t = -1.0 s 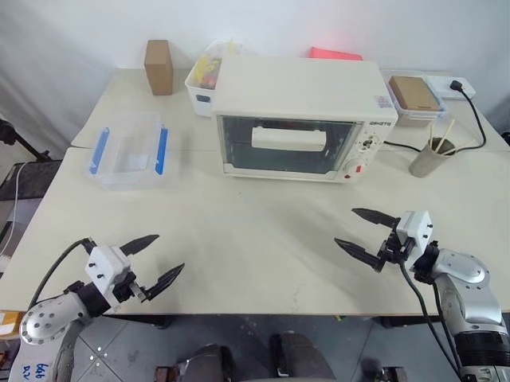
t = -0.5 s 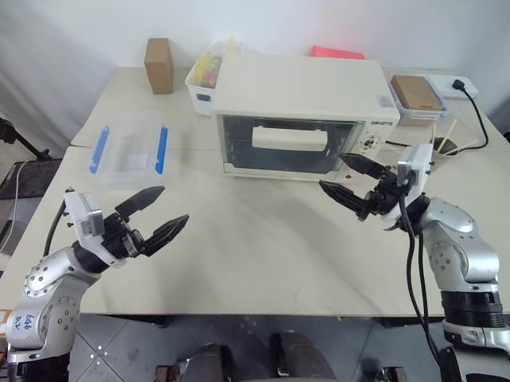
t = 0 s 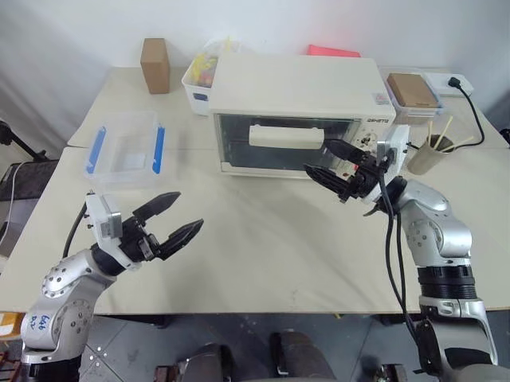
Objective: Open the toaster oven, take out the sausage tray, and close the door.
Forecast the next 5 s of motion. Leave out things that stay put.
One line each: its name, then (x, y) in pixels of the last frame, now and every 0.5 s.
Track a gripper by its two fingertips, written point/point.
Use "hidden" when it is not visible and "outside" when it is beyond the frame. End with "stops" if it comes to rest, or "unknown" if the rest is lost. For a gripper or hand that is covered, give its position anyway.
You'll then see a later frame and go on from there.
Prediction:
glass oven door with white handle: (283, 145) (284, 167) (284, 173) (286, 187) (286, 204) (278, 206) (275, 206) (274, 206) (275, 205) stops
metal baking tray: (279, 129) (279, 129) (279, 129) (284, 129) (284, 130) (274, 129) (270, 129) (270, 129) (272, 135) (275, 150) (278, 167)
red sausage: (280, 125) (280, 125) (280, 125) (284, 125) (284, 127) (273, 127) (269, 127) (269, 127) (269, 132) (269, 144) (271, 159)
red sausage: (289, 120) (289, 120) (289, 120) (294, 121) (294, 123) (283, 122) (279, 122) (279, 122) (280, 127) (282, 138) (284, 154)
left gripper: (181, 193)/(204, 220) (188, 160)/(205, 178) (217, 148)/(225, 157) (244, 160)/(245, 165) (246, 193)/(247, 196) (227, 204)/(230, 209) (205, 196)/(226, 216) (217, 162)/(242, 185) (226, 137)/(249, 157) (229, 134)/(253, 154) (218, 151)/(237, 168)
right gripper: (321, 142)/(304, 166) (315, 180)/(298, 217) (316, 192)/(300, 230) (330, 196)/(314, 232) (357, 171)/(331, 205) (331, 148)/(306, 183) (293, 136)/(282, 154) (275, 135)/(272, 144) (275, 151)/(274, 155) (277, 169)/(277, 173) (280, 189)/(281, 194)

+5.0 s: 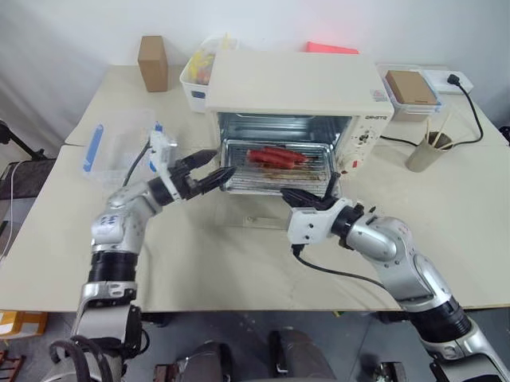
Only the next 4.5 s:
glass oven door with white handle: (277, 202) (277, 202) (277, 202) (277, 202) (280, 204) (280, 204) (287, 152) (298, 146) (308, 149) (319, 152)
metal baking tray: (278, 167) (257, 185) (242, 188) (231, 191) (181, 209) (143, 220) (154, 220) (202, 228) (248, 235) (295, 242)
red sausage: (271, 159) (252, 178) (245, 191) (243, 206) (205, 216) (175, 218) (187, 221) (229, 235) (271, 248) (312, 261)
red sausage: (284, 154) (265, 170) (256, 183) (253, 196) (210, 205) (176, 205) (189, 209) (234, 224) (279, 239) (323, 254)
left gripper: (218, 151)/(237, 168) (223, 189)/(225, 191) (220, 194)/(221, 197) (210, 202)/(211, 205) (165, 224)/(166, 227) (137, 238)/(139, 241) (146, 239)/(147, 242) (189, 237)/(189, 240) (231, 236)/(231, 238) (273, 234)/(273, 236)
right gripper: (280, 189)/(281, 194) (267, 205)/(269, 210) (273, 201)/(273, 213) (289, 195)/(286, 216) (359, 210)/(358, 213) (336, 225)/(336, 228) (351, 172)/(350, 175) (371, 183)/(365, 197) (382, 213)/(372, 239) (394, 243)/(380, 282)

